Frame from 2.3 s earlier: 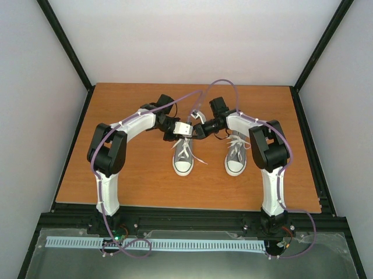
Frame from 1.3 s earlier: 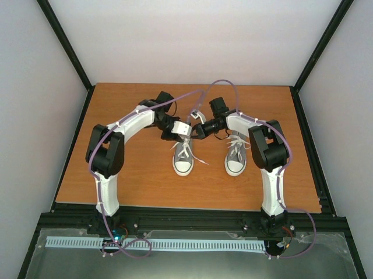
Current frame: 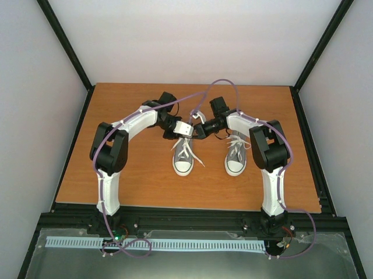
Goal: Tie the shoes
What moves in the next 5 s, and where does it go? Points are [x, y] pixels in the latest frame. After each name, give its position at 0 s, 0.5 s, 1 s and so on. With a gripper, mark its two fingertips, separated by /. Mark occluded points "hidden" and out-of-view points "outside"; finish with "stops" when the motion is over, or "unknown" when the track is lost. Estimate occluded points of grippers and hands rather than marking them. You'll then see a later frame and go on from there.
robot's left gripper: [185, 137]/[185, 138] [186, 137]/[186, 137] [185, 135]/[185, 136] [186, 135]/[186, 138] stops

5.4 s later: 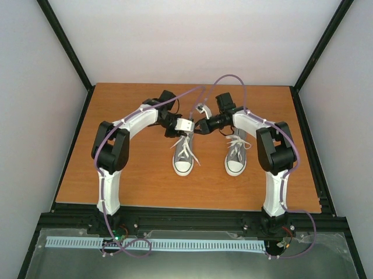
robot's left gripper: [187, 135]/[187, 135] [186, 133]/[184, 139] [185, 137]/[184, 140] [186, 136]/[185, 137] [186, 135]/[185, 138] [186, 136]/[186, 138] [186, 137]/[186, 138] [186, 137]/[185, 138] [185, 137]/[184, 140] [183, 132]/[181, 139] [184, 133]/[181, 141]
robot's right gripper: [190, 131]/[192, 130] [188, 131]/[190, 131] [187, 135]/[188, 134] [187, 136]/[188, 136] [185, 136]/[186, 136] [185, 135]/[186, 135] [190, 132]/[191, 131] [186, 136]/[187, 136] [185, 137]/[185, 136] [186, 134]/[186, 134] [187, 133]/[187, 133]

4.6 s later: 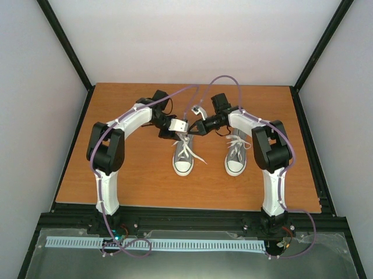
robot's left gripper: [182, 133]/[180, 140] [184, 133]/[182, 140] [185, 132]/[184, 137] [185, 136]/[185, 136] [184, 132]/[184, 132] [185, 136]/[185, 136] [184, 134]/[184, 134] [183, 134]/[183, 139] [184, 129]/[181, 138] [184, 133]/[183, 140] [185, 135]/[185, 137]

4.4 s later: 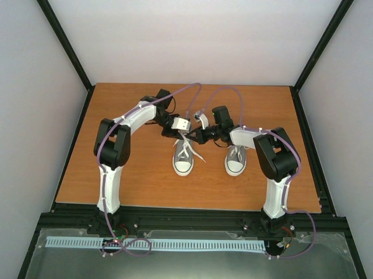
robot's left gripper: [185, 132]/[182, 139] [185, 133]/[184, 137] [186, 136]/[186, 136] [186, 136]/[186, 136] [186, 136]/[186, 136] [185, 136]/[185, 136] [184, 135]/[184, 136] [184, 131]/[183, 137] [184, 129]/[182, 136] [180, 127]/[182, 132] [176, 122]/[178, 126]
robot's right gripper: [186, 137]/[186, 136] [186, 136]/[186, 136] [185, 136]/[187, 133] [191, 131]/[193, 129] [186, 135]/[187, 134] [185, 137]/[186, 136] [184, 136]/[185, 136] [187, 135]/[187, 135] [186, 132]/[186, 132] [186, 133]/[187, 133] [188, 135]/[189, 134]

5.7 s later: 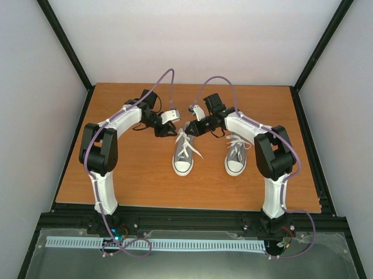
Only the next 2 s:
robot's left gripper: [176, 130]/[177, 135] [182, 127]/[180, 136] [186, 130]/[183, 138] [185, 132]/[184, 137] [185, 133]/[184, 135]

